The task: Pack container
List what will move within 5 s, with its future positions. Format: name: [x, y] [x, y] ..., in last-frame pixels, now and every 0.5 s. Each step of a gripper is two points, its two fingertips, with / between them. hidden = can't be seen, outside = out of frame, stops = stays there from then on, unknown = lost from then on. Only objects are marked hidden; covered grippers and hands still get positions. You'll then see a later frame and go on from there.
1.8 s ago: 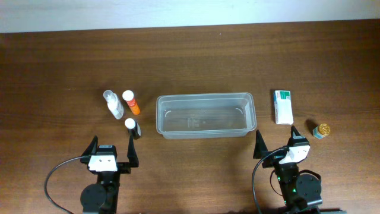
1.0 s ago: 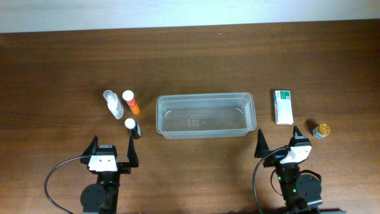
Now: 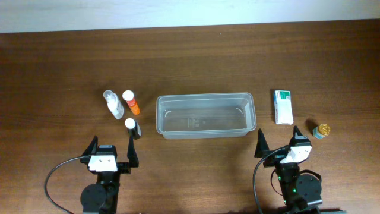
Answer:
robot's right gripper: [260, 130]/[291, 128] [260, 130]/[291, 128] [260, 130]/[291, 128] [260, 130]/[291, 128] [260, 130]/[291, 128] [255, 132]/[283, 127] [270, 123]/[303, 115] [281, 74]/[321, 68] [306, 62]/[344, 66] [299, 74]/[329, 82] [287, 81]/[315, 85]

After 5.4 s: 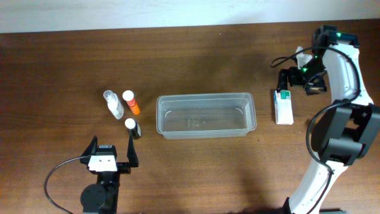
robot's right gripper: [277, 91]/[303, 93] [274, 106]/[299, 106] [275, 109]/[299, 108] [274, 108]/[299, 109] [274, 109]/[298, 109] [277, 109]/[296, 110] [279, 110]/[294, 110] [279, 110]/[291, 110] [285, 93]/[298, 94] [284, 92]/[298, 92] [277, 102]/[299, 99]

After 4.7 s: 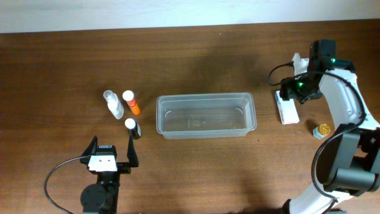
white and green medicine box: [287, 107] [287, 107] [287, 107] [287, 107] [287, 108] [282, 93] [253, 89] [228, 106] [226, 113] [224, 120] [223, 127]
robot's right gripper: [280, 95]/[298, 94] [275, 106]/[298, 103] [273, 111]/[297, 107] [276, 111]/[290, 109] [279, 110]/[288, 110] [279, 93]/[286, 92] [247, 93]/[253, 88] [224, 111]/[227, 102] [222, 117]/[223, 107] [223, 121]/[224, 112] [222, 125]/[224, 109]

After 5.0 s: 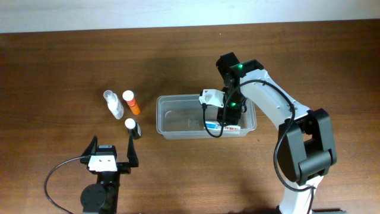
robot's right gripper: [222, 125]/[224, 109] [222, 127]/[226, 110] [223, 127]/[227, 115] [222, 119]/[222, 119] [220, 119]/[220, 119] [212, 119]/[212, 119] [206, 117]/[207, 117] [209, 119]/[209, 119] [211, 123]/[211, 123] stops

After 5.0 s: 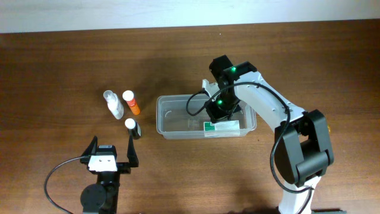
robot's right gripper: [213, 122]/[213, 122] [217, 115]/[217, 115] [291, 100]/[317, 107] [325, 102]/[352, 120] [316, 111]/[340, 128] [310, 119]/[334, 135] [308, 121]/[331, 137] [308, 120]/[331, 135] [312, 125]/[327, 135] [314, 126]/[325, 134] [312, 125]/[322, 132]

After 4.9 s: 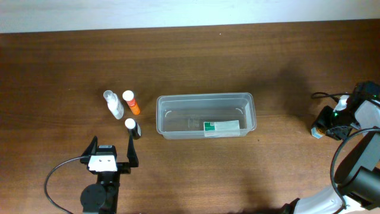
small jar with gold lid: [319, 130] [318, 130] [316, 130] [314, 124] [309, 114] [293, 99] [268, 95] hidden hidden hidden hidden
robot's right gripper: [313, 125]/[323, 132] [312, 125]/[321, 132] [312, 126]/[320, 131] [312, 125]/[319, 131] [304, 110]/[312, 114] [286, 94]/[294, 96] [242, 93]/[251, 92] [222, 95]/[231, 94] [218, 105]/[227, 104] [221, 112]/[229, 111] [222, 111]/[230, 110]

